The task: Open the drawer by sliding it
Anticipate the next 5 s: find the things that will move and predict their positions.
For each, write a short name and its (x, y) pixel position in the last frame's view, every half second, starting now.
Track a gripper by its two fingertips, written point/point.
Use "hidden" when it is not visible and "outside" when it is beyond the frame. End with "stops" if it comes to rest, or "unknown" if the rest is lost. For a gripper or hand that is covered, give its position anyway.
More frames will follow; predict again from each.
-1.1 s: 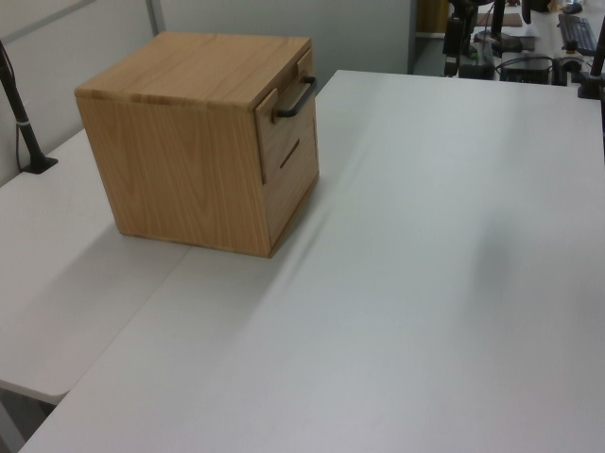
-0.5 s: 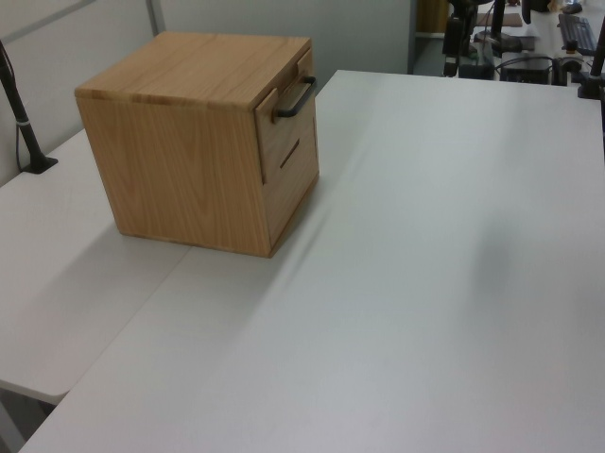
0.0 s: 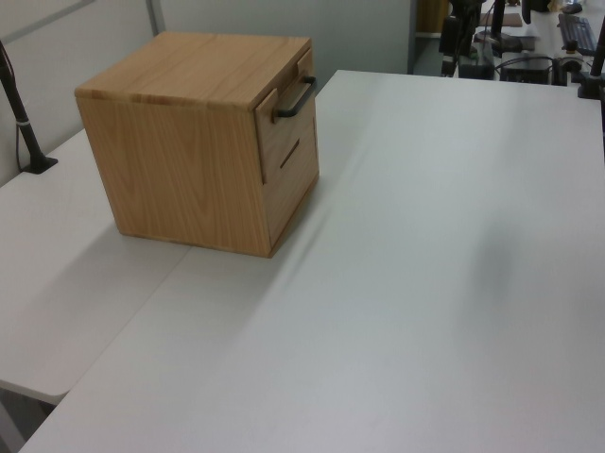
wooden drawer with black handle: (236, 109) (236, 109) (236, 109) (236, 109) (236, 109) (236, 109) (236, 109) (238, 110) (248, 111) (269, 112) (289, 114)
gripper: (462, 56)/(448, 73) (466, 55)/(434, 68) (426, 44)/(383, 30) (373, 53)/(343, 34) (345, 81)/(320, 63) (330, 94)/(307, 76) (315, 101)/(297, 86) (307, 101)/(301, 96) (318, 102)/(313, 98) (346, 104)/(340, 101) (369, 106)/(363, 104)

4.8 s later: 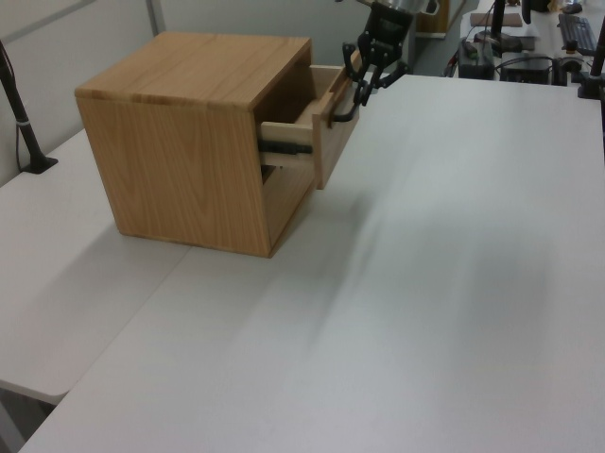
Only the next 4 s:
wooden drawer with black handle: (285, 113) (297, 114) (311, 115) (328, 116) (339, 117) (343, 118) stops
gripper: (361, 105)/(354, 103) (373, 106)/(366, 105) (389, 106)/(383, 105) (409, 106)/(402, 105) (432, 105)/(415, 105) (460, 97)/(417, 100) (470, 70)/(427, 71) (478, 51)/(443, 54) (483, 45)/(458, 52)

